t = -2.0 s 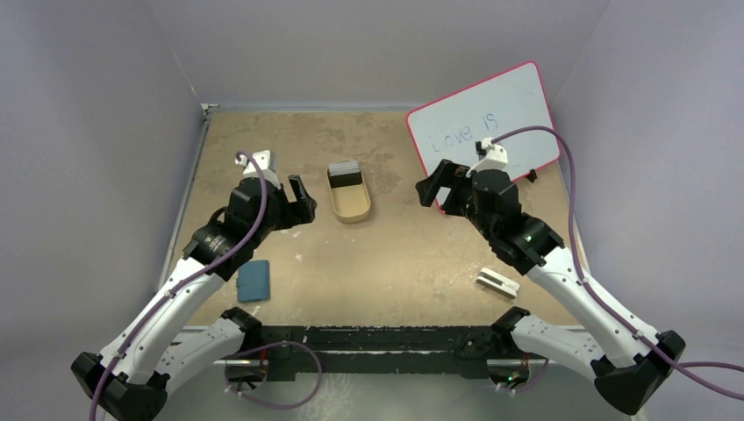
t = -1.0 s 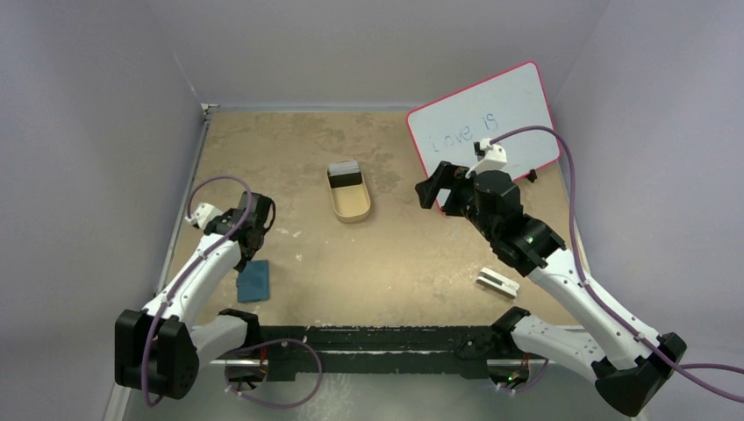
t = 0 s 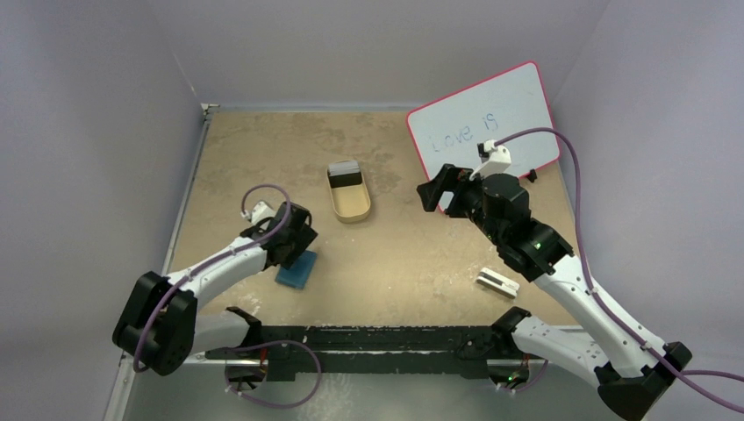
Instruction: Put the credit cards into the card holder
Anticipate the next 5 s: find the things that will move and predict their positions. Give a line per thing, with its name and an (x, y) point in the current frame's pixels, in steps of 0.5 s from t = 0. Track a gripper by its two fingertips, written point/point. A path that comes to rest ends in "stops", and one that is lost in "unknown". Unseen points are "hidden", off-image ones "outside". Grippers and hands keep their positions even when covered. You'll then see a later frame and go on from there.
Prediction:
blue card holder: (296, 269) (332, 266) (332, 266) (332, 268) (325, 269) (328, 268) (377, 245) (368, 264) (364, 269) stops
robot's left gripper: (296, 255)/(311, 236) (334, 238)/(354, 224) (318, 251)/(333, 250) (343, 261)/(357, 266) (334, 257)/(348, 263) (342, 257)/(343, 257) (372, 228)/(374, 228) (355, 252)/(357, 251) (347, 256)/(353, 253) (345, 269)/(350, 267) (347, 269)/(352, 267)
robot's right gripper: (420, 186)/(452, 187) (417, 187)/(448, 189) (403, 202)/(431, 205) (419, 197)/(448, 201) (427, 194)/(456, 199) (426, 197)/(454, 202) (425, 202)/(452, 207) (400, 225)/(420, 228) (380, 253)/(391, 253) (362, 258)/(372, 257) (361, 265)/(371, 264)

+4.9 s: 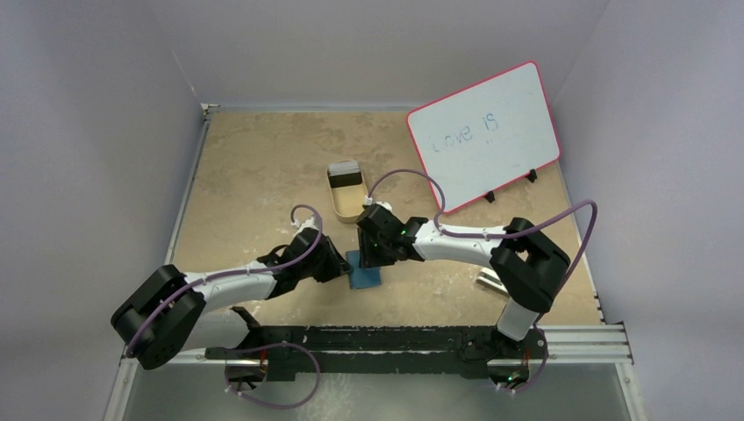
robot's left gripper: (347, 269)/(351, 267) (348, 269)/(351, 268) (348, 269)/(352, 267) (350, 267)/(353, 264) (353, 267)/(357, 265) (353, 268)/(357, 265) (350, 270)/(356, 266) (335, 249)/(349, 242) (325, 251)/(340, 245) stops
robot's right gripper: (361, 265)/(371, 264) (366, 265)/(372, 263) (370, 263)/(370, 263) (374, 264)/(378, 263) (370, 268)/(381, 265) (378, 264)/(378, 264) (380, 261)/(380, 261) (365, 253)/(365, 253) (364, 245)/(364, 245) (374, 248)/(374, 248) (364, 249)/(364, 249)

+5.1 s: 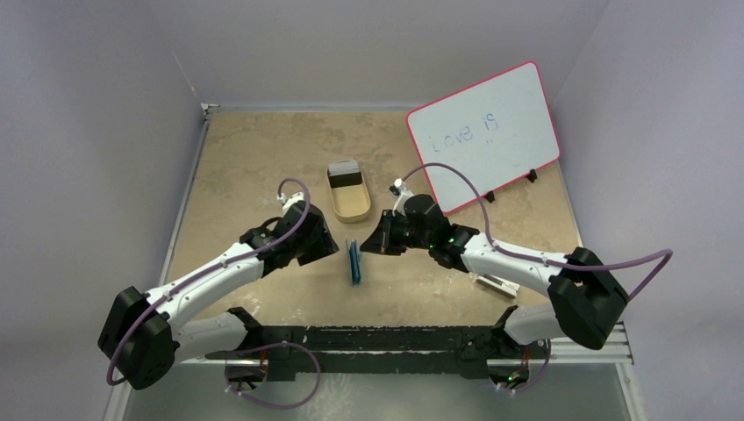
blue card holder: (355, 262) (353, 263) (355, 264) (356, 265) (361, 263) (364, 263) (369, 262) (369, 264) (371, 263) (376, 262) (380, 264)
robot's left gripper: (321, 253)/(336, 247) (326, 253)/(341, 247) (324, 253)/(339, 247) (328, 256)/(341, 251) (336, 264)/(349, 259) (337, 266)/(350, 261) (355, 260)/(356, 259) (354, 261)/(355, 260) (354, 259)/(357, 258) (358, 258)/(360, 257) (361, 258)/(362, 258)
robot's right gripper: (362, 247)/(362, 247) (364, 247)/(364, 247) (359, 245)/(359, 245) (372, 244)/(372, 244) (395, 251)/(395, 251) (403, 257)/(403, 257) (405, 256)/(410, 257) (381, 240)/(389, 240) (370, 252)/(376, 252) (375, 255)/(380, 256) (376, 258)/(381, 258)

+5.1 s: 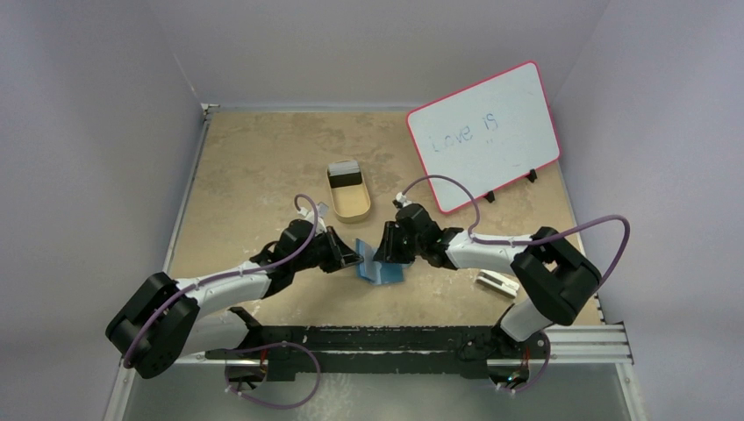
robot's right gripper: (375, 257)/(381, 258) (368, 248)/(382, 248) (364, 247)/(379, 248) (369, 249)/(384, 250) (387, 248)/(402, 249) (368, 239)/(376, 239) (361, 252)/(377, 251) (364, 254)/(379, 253) (384, 255)/(397, 254) (391, 249)/(399, 248) (391, 250)/(392, 250)

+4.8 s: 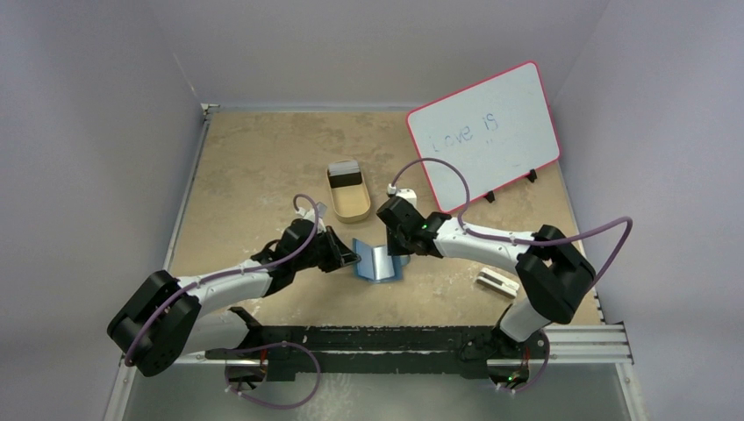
robot's left gripper: (359, 257)/(359, 257) (362, 253)/(363, 253) (363, 253)/(363, 253) (362, 253)/(363, 253) (348, 261)/(354, 257) (330, 239)/(341, 234) (299, 187)/(322, 180) (314, 165)/(336, 177) (329, 165)/(343, 183) (326, 160)/(339, 177) (327, 161)/(337, 175)
robot's right gripper: (390, 248)/(394, 247) (394, 254)/(397, 253) (389, 245)/(394, 245) (375, 245)/(381, 245) (368, 256)/(378, 255) stops

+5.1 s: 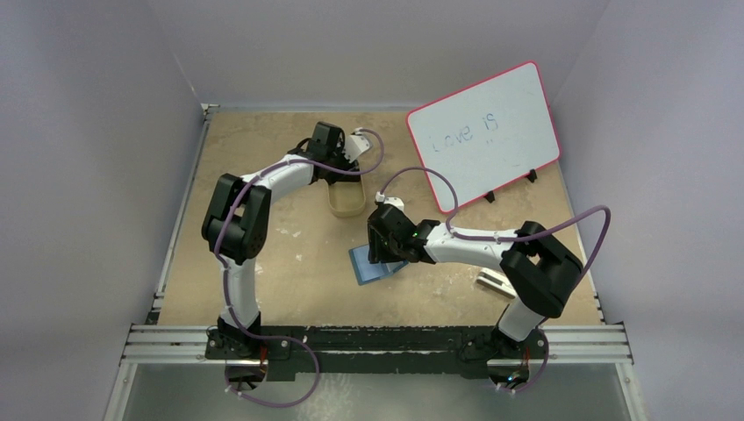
black credit card: (344, 176) (344, 176) (344, 172) (344, 168) (344, 164) (349, 189) (356, 227) (372, 233) (374, 241) (377, 246) (384, 250)
robot's left gripper: (328, 162)/(336, 174) (328, 163)/(335, 173) (329, 164)/(333, 170) (331, 163)/(332, 165) (333, 164)/(334, 165) (349, 171)/(350, 171) (353, 228)/(354, 228) (370, 244)/(370, 244) (373, 253)/(373, 253) (372, 260)/(373, 258) (364, 260)/(369, 257)
robot's right gripper: (370, 256)/(383, 255) (370, 257)/(383, 255) (370, 258)/(383, 256) (366, 256)/(379, 255) (365, 257)/(377, 256) (369, 251)/(380, 250) (376, 250)/(385, 251) (376, 248)/(385, 250) (378, 244)/(384, 246) (384, 247)/(384, 247) (390, 250)/(390, 250)

